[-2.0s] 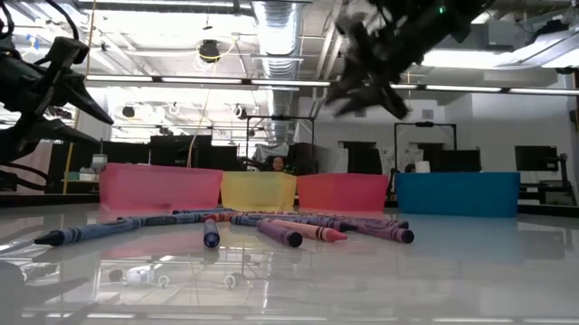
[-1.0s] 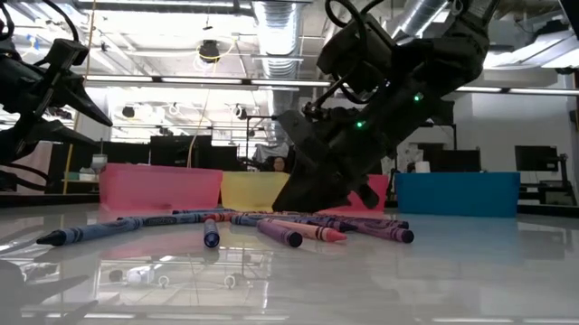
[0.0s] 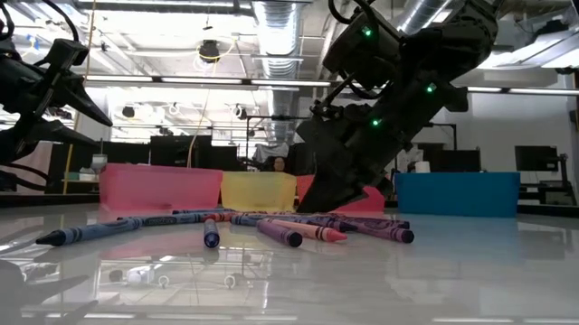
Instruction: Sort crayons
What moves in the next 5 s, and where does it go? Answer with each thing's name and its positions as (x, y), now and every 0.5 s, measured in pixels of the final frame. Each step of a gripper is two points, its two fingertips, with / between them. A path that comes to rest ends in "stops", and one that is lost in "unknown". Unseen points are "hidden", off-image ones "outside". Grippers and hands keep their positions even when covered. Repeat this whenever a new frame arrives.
pink crayon: (306, 215) (306, 206) (306, 161) (348, 123) (413, 131) hidden hidden hidden hidden hidden hidden
robot's right gripper: (318, 246)/(322, 246) (299, 230)/(300, 230) (290, 174)/(290, 174) (326, 109)/(327, 110) (417, 131)/(418, 131) (439, 166)/(439, 166) (444, 173)/(448, 172) (432, 151)/(443, 149) (343, 60)/(349, 70) (276, 34)/(282, 54) (244, 116)/(254, 130)

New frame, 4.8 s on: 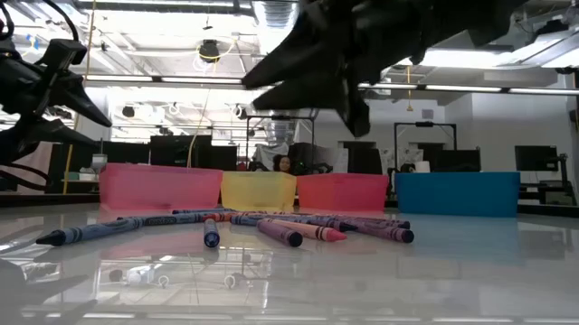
robot's left gripper: (102, 141)/(111, 122) (98, 143)/(107, 125) (98, 143)/(108, 124) (100, 142)/(109, 123) (101, 142)/(110, 123) (101, 142)/(110, 123) (101, 143)/(110, 124) (92, 149)/(104, 129) (91, 150)/(101, 131) (98, 144)/(108, 125) (102, 143)/(111, 125)
robot's right gripper: (247, 78)/(256, 97) (263, 143)/(273, 150) (287, 165)/(296, 167) (292, 167)/(300, 168) (294, 171)/(303, 172) (285, 179)/(295, 180) (270, 154)/(280, 157) (278, 6)/(283, 14) outside outside/(402, 8) (361, 87)/(362, 95)

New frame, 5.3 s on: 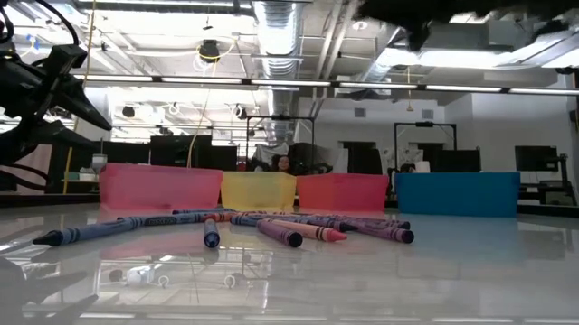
robot's right gripper: outside/(359, 5) (444, 36)/(443, 46) (431, 65)/(430, 75) (420, 102)/(420, 110) (391, 139)/(394, 142) (337, 154)/(341, 154) (292, 173)/(297, 172) (295, 211)/(300, 208) (301, 224)/(305, 221) (309, 229)/(310, 228) (303, 218)/(304, 218)

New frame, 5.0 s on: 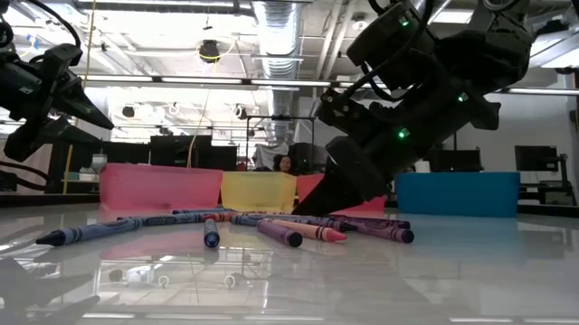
orange crayon: (293, 216) (291, 197) (252, 131) (259, 120) (265, 127) (262, 151) hidden hidden hidden hidden hidden
robot's left gripper: (103, 148)/(111, 133) (103, 148)/(111, 133) (103, 148)/(111, 133) (103, 147)/(111, 132) (103, 147)/(111, 132) (102, 148)/(110, 133) (102, 148)/(110, 133) (102, 148)/(110, 133) (102, 148)/(110, 133) (90, 159)/(97, 144) (86, 161)/(94, 145)
robot's right gripper: (303, 218)/(304, 218) (279, 192)/(279, 191) (241, 128)/(242, 128) (256, 117)/(256, 117) (263, 124)/(264, 125) (257, 147)/(259, 148) (259, 157)/(262, 158) (251, 146)/(256, 148) (203, 129)/(205, 130) (199, 162)/(199, 161) (199, 159)/(198, 157)

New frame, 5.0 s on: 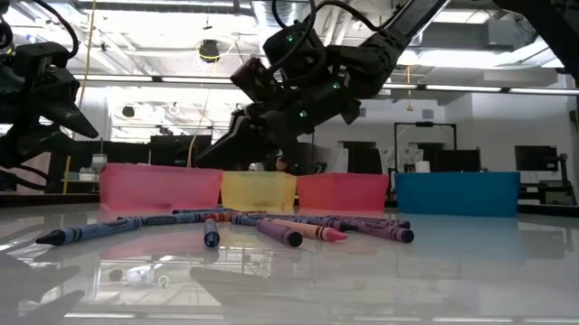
blue crayon: (204, 211) (211, 211) (223, 212) (236, 212) (243, 212) (250, 212) (251, 211) (252, 210) (254, 208) (256, 206) (269, 137)
blue crayon: (204, 213) (209, 213) (216, 213) (222, 213) (213, 213) (193, 214) (183, 214) stops
robot's right gripper: (199, 159)/(198, 157) (187, 186)/(186, 183) (211, 213)/(208, 210) (198, 154)/(197, 154) (232, 206)/(228, 205) (237, 209)/(233, 208) (224, 174)/(222, 174) (249, 212)/(247, 211) (265, 231)/(264, 230) (256, 214)/(256, 214) (264, 134)/(264, 134)

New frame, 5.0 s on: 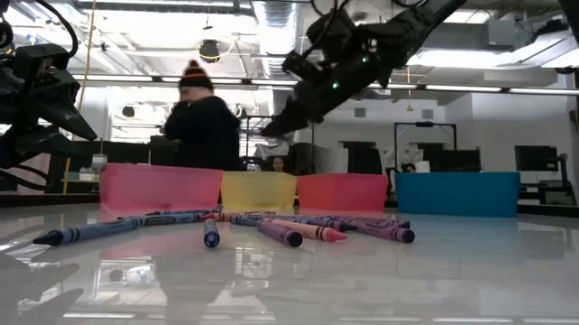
blue crayon: (269, 137) (321, 152) (336, 172) hidden hidden hidden hidden hidden hidden hidden hidden
robot's right gripper: (264, 134)/(264, 134) (318, 152)/(318, 152) (336, 170)/(337, 170) (334, 175)/(337, 174) (317, 157)/(320, 156) (251, 114)/(252, 114) (195, 140)/(195, 139) (173, 168)/(171, 168) (194, 199)/(192, 199) (207, 224)/(204, 223) (216, 260)/(216, 259)

